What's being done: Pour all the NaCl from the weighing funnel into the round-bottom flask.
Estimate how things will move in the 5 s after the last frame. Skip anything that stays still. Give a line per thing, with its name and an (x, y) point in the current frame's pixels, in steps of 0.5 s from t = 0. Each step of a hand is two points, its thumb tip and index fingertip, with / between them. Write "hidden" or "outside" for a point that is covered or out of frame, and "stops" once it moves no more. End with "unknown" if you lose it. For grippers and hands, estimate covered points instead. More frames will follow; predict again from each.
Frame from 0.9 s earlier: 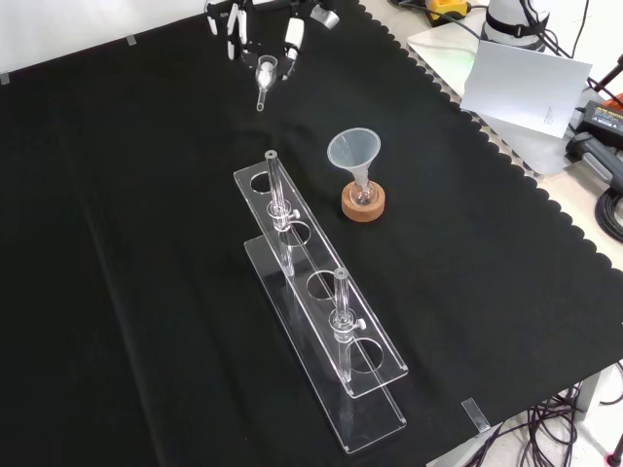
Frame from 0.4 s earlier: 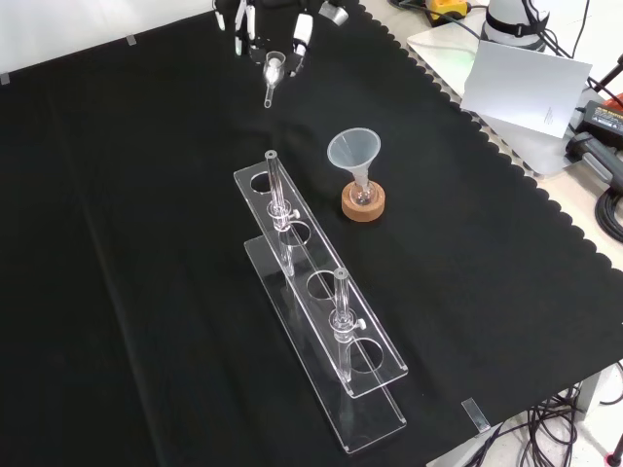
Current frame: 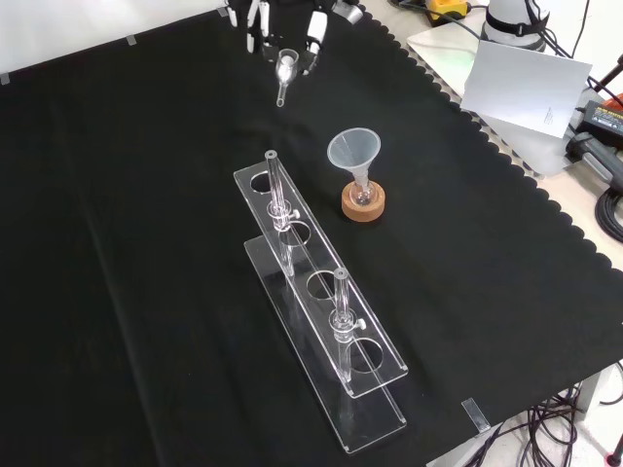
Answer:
clear glass weighing funnel: (285, 74) (308, 80) (328, 83) (335, 86) (341, 90) (348, 93) (343, 95) (339, 95) (339, 99) (344, 102) (345, 100)
five-fingered robot hand: (305, 70)/(274, 58) (327, 76)/(296, 63) (348, 78)/(316, 66) (353, 80)/(321, 70) (358, 82)/(326, 75) (363, 84)/(331, 79) (359, 85)/(327, 81) (355, 85)/(322, 83) (356, 89)/(323, 87) (361, 91)/(328, 90) (361, 90)/(327, 89)

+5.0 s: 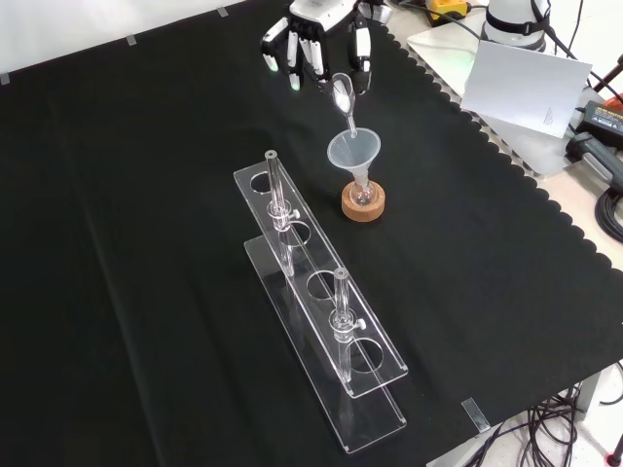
clear glass weighing funnel: (345, 100) (345, 100) (342, 98) (340, 96) (341, 95) (340, 96) (338, 97) (344, 98) (345, 98) (344, 94) (334, 86)
five-fingered robot hand: (361, 90)/(327, 89) (361, 90)/(328, 89) (358, 87)/(325, 87) (357, 85)/(323, 87) (358, 84)/(325, 87) (357, 84)/(323, 88) (356, 84)/(322, 91) (362, 86)/(328, 95) (362, 85)/(329, 95) (361, 82)/(328, 88) (353, 74)/(319, 75)

